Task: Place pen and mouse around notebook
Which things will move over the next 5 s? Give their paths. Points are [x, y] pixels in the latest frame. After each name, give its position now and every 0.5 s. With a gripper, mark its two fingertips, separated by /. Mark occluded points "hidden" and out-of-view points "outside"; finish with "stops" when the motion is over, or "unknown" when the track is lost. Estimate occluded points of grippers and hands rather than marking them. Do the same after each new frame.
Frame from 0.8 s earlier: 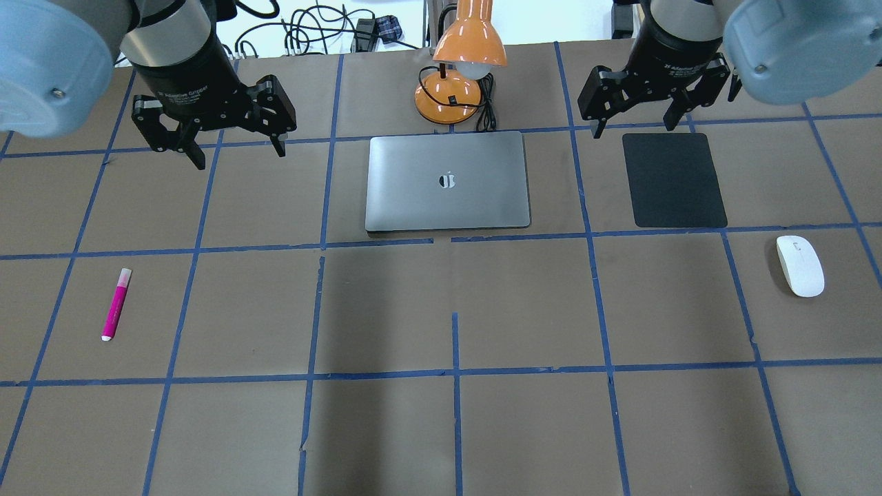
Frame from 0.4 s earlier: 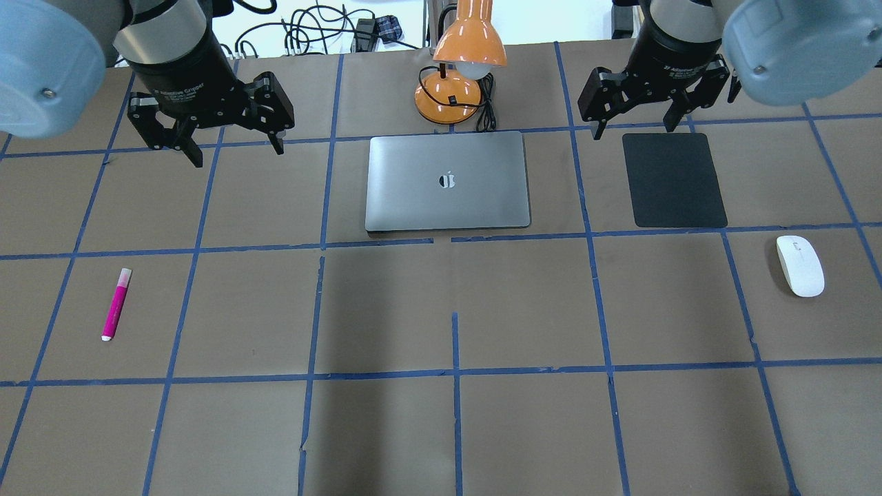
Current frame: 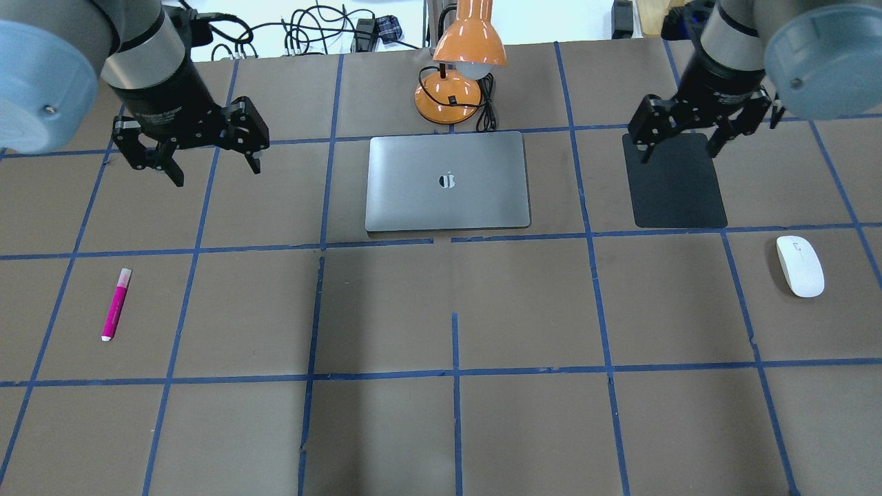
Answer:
pink marker pen: [116, 304] [116, 304] [116, 304] [114, 304] [113, 303] [129, 294] [182, 268] [257, 267] [342, 277] [426, 286] [448, 284]
white computer mouse: [799, 266] [799, 266] [799, 266] [798, 257] [796, 247] [775, 226] [713, 185] [690, 175] [685, 178] stops
robot's left gripper: [185, 181]/[254, 169] [105, 238]/[161, 236] [84, 297]/[132, 300] [93, 304]/[136, 307] [111, 304]/[125, 305] [116, 302]/[125, 301] [173, 274]/[183, 271] [268, 257]/[276, 251] [377, 272]/[381, 264] [425, 290]/[426, 281] [448, 288]/[449, 278]
robot's right gripper: [642, 159]/[705, 154] [752, 211]/[807, 204] [786, 265]/[837, 259] [780, 276]/[828, 271] [788, 271]/[821, 268] [758, 221]/[793, 218] [687, 179]/[720, 178] [667, 184]/[699, 185] [661, 176]/[708, 177] [672, 118]/[727, 115] [653, 82]/[718, 76]

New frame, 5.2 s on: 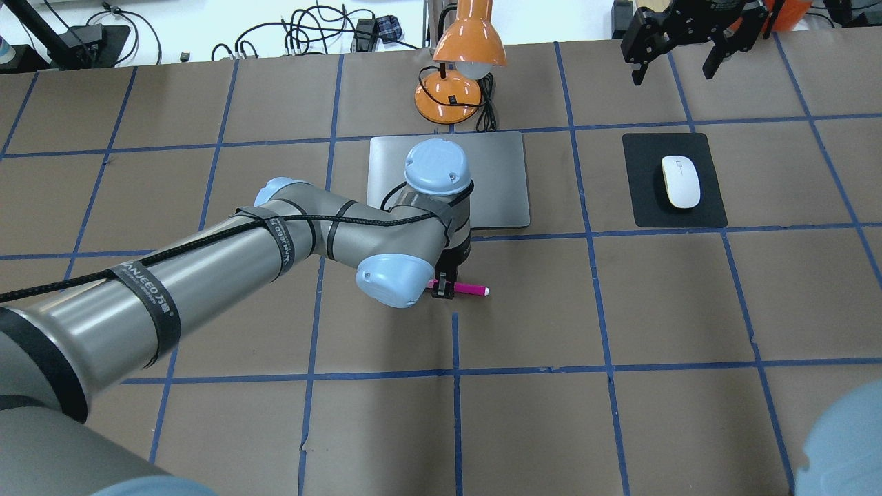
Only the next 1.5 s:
robot's left gripper: [448, 291]/[450, 276] [414, 268]/[447, 230] [283, 194]/[347, 178] [188, 193]/[261, 182]

